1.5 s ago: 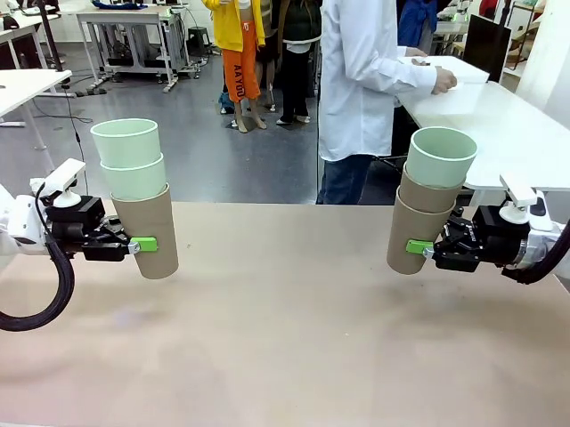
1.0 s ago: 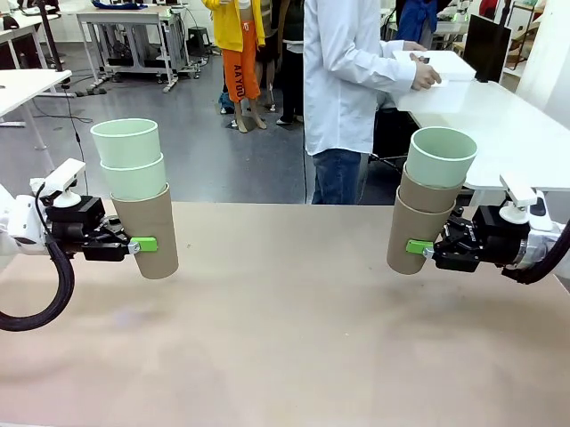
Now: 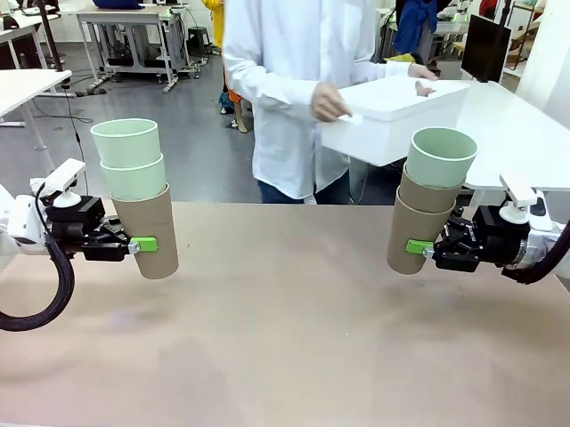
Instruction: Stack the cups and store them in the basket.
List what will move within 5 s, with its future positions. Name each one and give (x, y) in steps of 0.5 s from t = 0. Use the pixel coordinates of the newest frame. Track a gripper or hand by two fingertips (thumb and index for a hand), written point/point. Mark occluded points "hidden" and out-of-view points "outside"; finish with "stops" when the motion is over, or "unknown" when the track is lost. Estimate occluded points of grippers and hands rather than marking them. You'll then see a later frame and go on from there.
stack of two green cups and one brown cup: (139, 196) (139, 196) (139, 196) (139, 196) (139, 196) (139, 196) (139, 195) (139, 194) (139, 193) (146, 161) (191, 130)
white plastic basket: (395, 118) (354, 135) (314, 152) (302, 185) (290, 218) (287, 225) (286, 226) (287, 225) (288, 223) (286, 221) (283, 221)
hand on the left: (351, 115)/(340, 118) (297, 122)/(290, 127) (242, 129)/(240, 135) (224, 151)/(229, 162) (206, 173)/(217, 189) (200, 179)/(213, 196) (198, 182)/(212, 198) (198, 191)/(214, 206) (198, 200)/(215, 213) (196, 203)/(214, 216) (195, 203)/(212, 216)
hand on the right: (436, 79)/(422, 92) (411, 99)/(401, 113) (386, 119)/(379, 133) (383, 153)/(373, 161) (380, 186)/(366, 188) (379, 196)/(363, 195) (377, 196)/(363, 195) (376, 184)/(364, 185) (374, 172)/(366, 176) (371, 166)/(364, 171) (369, 166)/(362, 170)
robot's left gripper: (158, 245)/(172, 221) (158, 245)/(172, 221) (158, 245)/(172, 221) (158, 245)/(172, 221) (158, 245)/(172, 221) (158, 245)/(172, 221) (158, 245)/(172, 221) (158, 245)/(172, 221) (158, 245)/(172, 222) (153, 216)/(165, 194) (188, 181)/(198, 162)

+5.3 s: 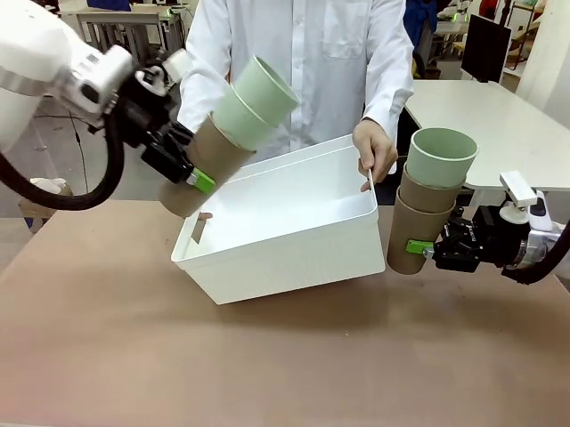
stack of two green cups and one brown cup: (230, 136) (258, 187) (279, 214) (288, 221) (280, 229) (273, 239) (271, 245) (270, 244) (267, 243) stops
hand on the left: (194, 204)/(212, 216) (193, 203)/(210, 216) (194, 204)/(212, 215) (194, 204)/(211, 213) (196, 205)/(212, 215) (196, 204)/(212, 214) (196, 201)/(213, 209) (194, 188)/(209, 199) (189, 170)/(201, 183) (190, 172)/(202, 185) (190, 157)/(200, 171)
hand on the right: (368, 166)/(362, 171) (368, 169)/(362, 173) (367, 170)/(362, 174) (369, 166)/(363, 172) (369, 168)/(363, 173) (367, 167)/(362, 172) (366, 163)/(362, 168) (370, 171)/(363, 174) (376, 187)/(363, 187) (376, 188)/(364, 188) (372, 202)/(359, 201)
robot's left gripper: (212, 188)/(220, 169) (239, 224)/(244, 207) (259, 250)/(263, 232) (270, 255)/(272, 235) (272, 254)/(273, 231) (246, 230)/(251, 208) (161, 170)/(177, 151) (43, 167)/(74, 143) (40, 174)/(70, 149) stops

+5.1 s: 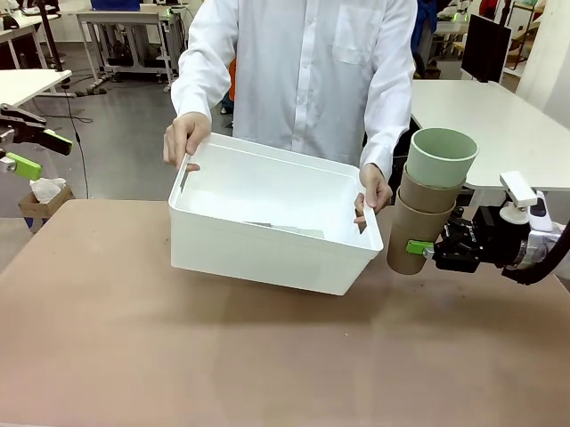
stack of two green cups and one brown cup: (264, 242) (297, 253) (300, 254) (303, 255) (305, 256) (307, 258) (308, 260) (309, 262) stops
stack of two brown cups and one green cup: (427, 198) (427, 198) (430, 191) (393, 148) (356, 105) (332, 136) (307, 168) (282, 199) (286, 210) (290, 222) (292, 231)
white plastic basket: (272, 215) (268, 214) (273, 215) (277, 217) (280, 218) (280, 221) (281, 223) (281, 226) (281, 227) stops
hand on the left: (191, 153)/(199, 168) (194, 143)/(201, 159) (199, 142)/(205, 158) (201, 144)/(208, 160) (203, 145)/(210, 161) (202, 149)/(210, 165) (202, 153)/(210, 169) (201, 157)/(209, 173) (200, 160)/(208, 175) (199, 163)/(208, 178) (200, 168)/(209, 182)
hand on the right: (371, 206)/(358, 204) (369, 214)/(354, 211) (374, 214)/(359, 211) (377, 216)/(361, 212) (379, 217)/(362, 213) (380, 219)/(364, 217) (381, 220)/(365, 221) (381, 222)/(366, 225) stops
robot's right gripper: (401, 217)/(405, 243) (401, 217)/(405, 243) (408, 209)/(410, 234) (418, 150)/(414, 168) (368, 138)/(358, 157) (339, 172)/(328, 195) (323, 193)/(313, 218) (306, 204)/(297, 230) (299, 211)/(291, 237) (306, 207)/(296, 236) (311, 195)/(302, 224)

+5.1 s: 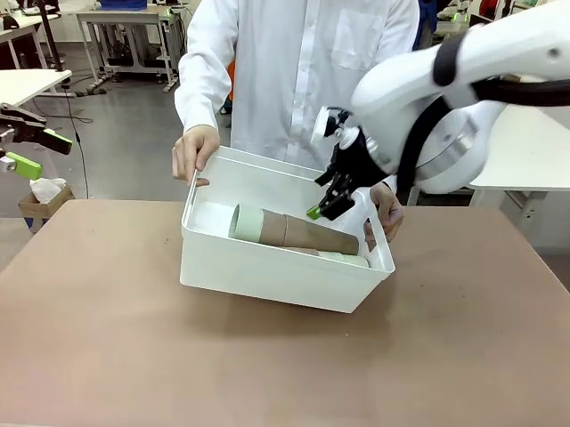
stack of two green cups and one brown cup: (309, 265) (310, 262) (324, 244) (327, 246) (324, 245) (322, 222) (313, 186) (299, 161) (344, 150) (393, 132) hidden
stack of two brown cups and one green cup: (292, 233) (294, 230) (313, 213) (314, 216) (313, 214) (312, 196) (308, 168) (300, 149) (336, 136) (394, 115) (433, 105)
white plastic basket: (284, 230) (285, 228) (296, 213) (299, 216) (297, 214) (296, 196) (293, 167) (287, 148) (333, 136) (392, 117) (431, 105)
hand on the left: (200, 169)/(209, 182) (199, 166)/(209, 181) (199, 170)/(213, 182) (203, 171)/(216, 183) (201, 169)/(215, 181) (206, 150)/(219, 163) (213, 126)/(225, 138) (217, 110)/(227, 122) (264, 109)/(268, 118) (361, 107)/(353, 111) (422, 97)/(415, 102)
hand on the right: (383, 223)/(367, 228) (384, 220)/(368, 222) (394, 176)/(386, 190) (395, 183)/(387, 195) (394, 181)/(384, 193) (390, 164)/(382, 175) (377, 137)/(371, 150) (362, 120)/(355, 134) (383, 97)/(377, 112) (421, 77)/(412, 89) (440, 69)/(433, 79)
robot's right gripper: (315, 189)/(306, 219) (372, 130)/(365, 157) (483, 132)/(484, 157) (495, 145)/(498, 170) stops

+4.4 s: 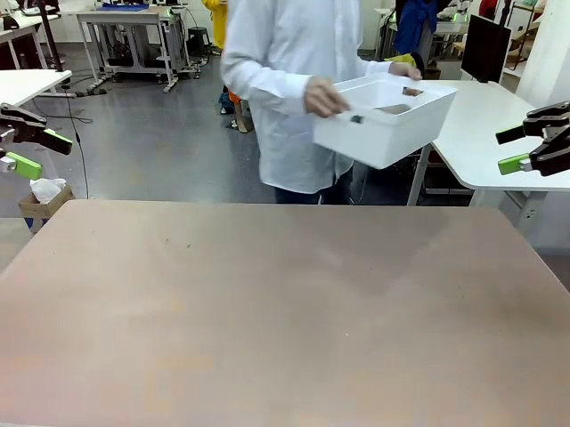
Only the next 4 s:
stack of two green cups and one brown cup: (393, 132) hidden hidden hidden hidden hidden hidden (495, 108) (495, 108)
stack of two brown cups and one green cup: (386, 117) (425, 107) (464, 97) (489, 92) (490, 96) (492, 100) stops
white plastic basket: (384, 119) (423, 107) (463, 95) (487, 91) (490, 99) (492, 105) stops
hand on the left: (349, 109)/(340, 113) (410, 99)/(402, 104) (470, 89)/(464, 94) (508, 87)/(504, 93) (512, 96)/(509, 103) (502, 110)/(500, 117) (437, 138)/(433, 145) (382, 161)/(376, 168) (367, 162)/(361, 169)
hand on the right: (418, 78)/(408, 91) (436, 70)/(429, 81) (455, 63)/(450, 72) (466, 60)/(462, 67) (468, 66)/(463, 71) (468, 71)/(463, 75) outside outside outside

